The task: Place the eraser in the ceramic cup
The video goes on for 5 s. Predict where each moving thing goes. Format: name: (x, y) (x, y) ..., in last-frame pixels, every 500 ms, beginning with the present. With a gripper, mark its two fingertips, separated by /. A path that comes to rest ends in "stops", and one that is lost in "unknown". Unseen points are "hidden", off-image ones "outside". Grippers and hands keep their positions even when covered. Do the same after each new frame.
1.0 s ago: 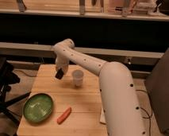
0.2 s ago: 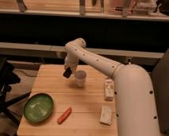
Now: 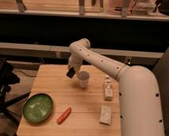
black eraser: (71, 73) (73, 73) (76, 74) (79, 75) (83, 75) (85, 76) (88, 76) (90, 77) (93, 78) (95, 79) (96, 79)
white ceramic cup: (83, 79) (86, 80) (88, 81) (91, 83) (94, 84) (96, 85) (97, 86) (99, 87) (100, 88) stops
robot's right gripper: (73, 73)/(72, 72) (76, 73)/(75, 73) (79, 74)/(78, 73) (82, 75)/(81, 74) (85, 76)/(84, 75) (88, 76)/(87, 75) (90, 77)/(90, 76) (93, 77)/(92, 77) (96, 78)/(95, 78) (97, 79)/(97, 79) (99, 80)/(98, 79)

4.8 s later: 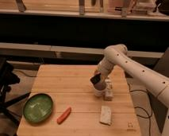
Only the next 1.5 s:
robot's right gripper: (98, 80)/(98, 79) (101, 82)/(97, 77) (106, 86)/(95, 73) (107, 86)/(95, 73)

